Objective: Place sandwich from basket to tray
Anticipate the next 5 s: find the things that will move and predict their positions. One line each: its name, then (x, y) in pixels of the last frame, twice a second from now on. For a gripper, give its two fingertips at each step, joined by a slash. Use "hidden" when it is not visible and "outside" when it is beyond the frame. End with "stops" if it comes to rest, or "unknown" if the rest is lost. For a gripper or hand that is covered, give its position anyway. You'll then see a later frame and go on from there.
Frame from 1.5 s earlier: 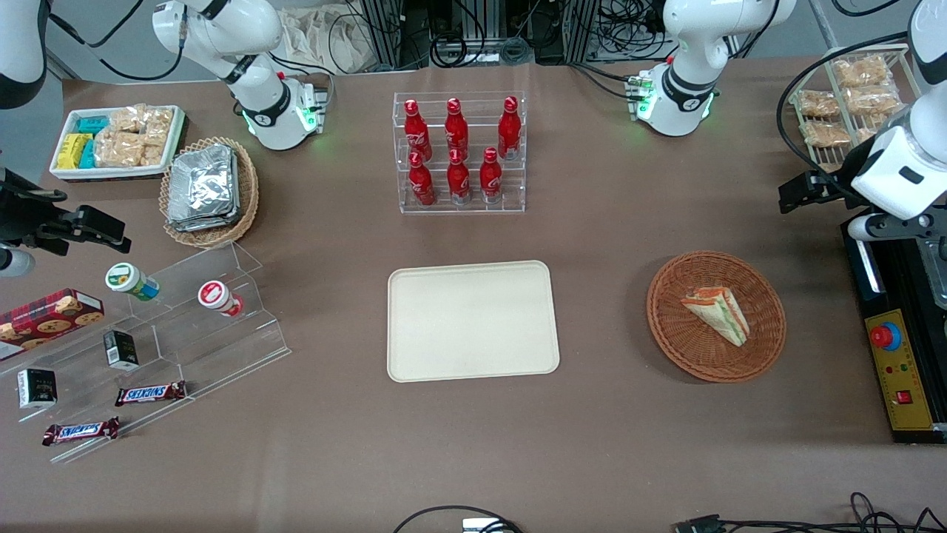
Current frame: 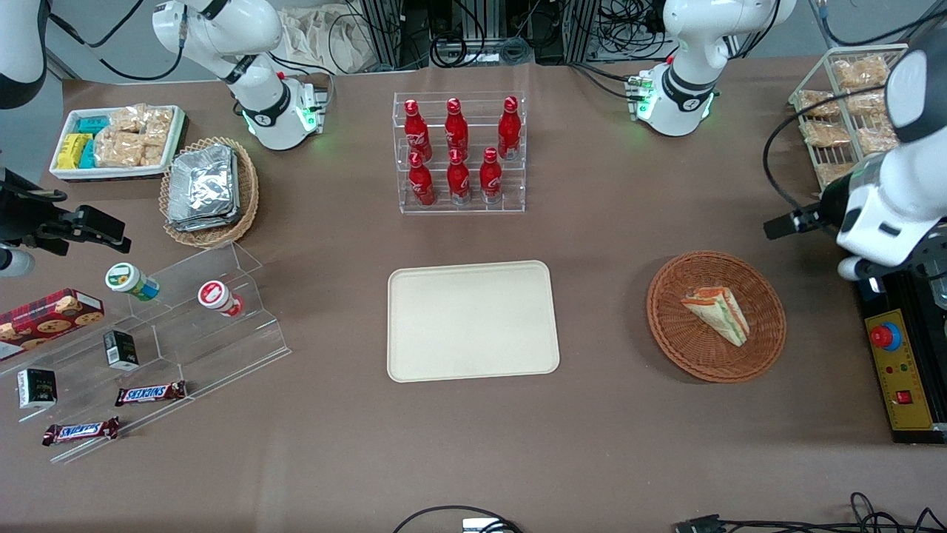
gripper: (770, 232)/(822, 215) (762, 276)/(804, 254) (737, 311)/(770, 285) (713, 328)/(741, 301) (702, 323)/(725, 300) (705, 317)/(716, 307) (707, 303)/(715, 300) (646, 303)/(656, 303) (579, 297)/(589, 297) (534, 285)/(543, 285) (529, 305)/(538, 306)

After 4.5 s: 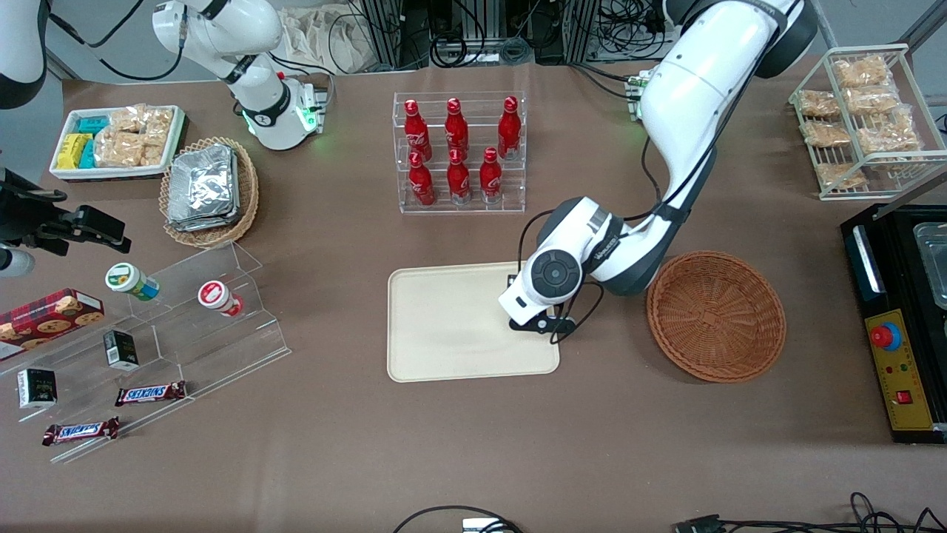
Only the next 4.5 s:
gripper: (533, 286)/(542, 286) (529, 306)/(538, 306) (526, 308)/(542, 309) (537, 319)/(579, 317) (635, 297)/(686, 286) (740, 229)/(801, 216) (761, 212)/(823, 202) (760, 207)/(822, 196) (798, 203)/(861, 195) (804, 206)/(865, 202)

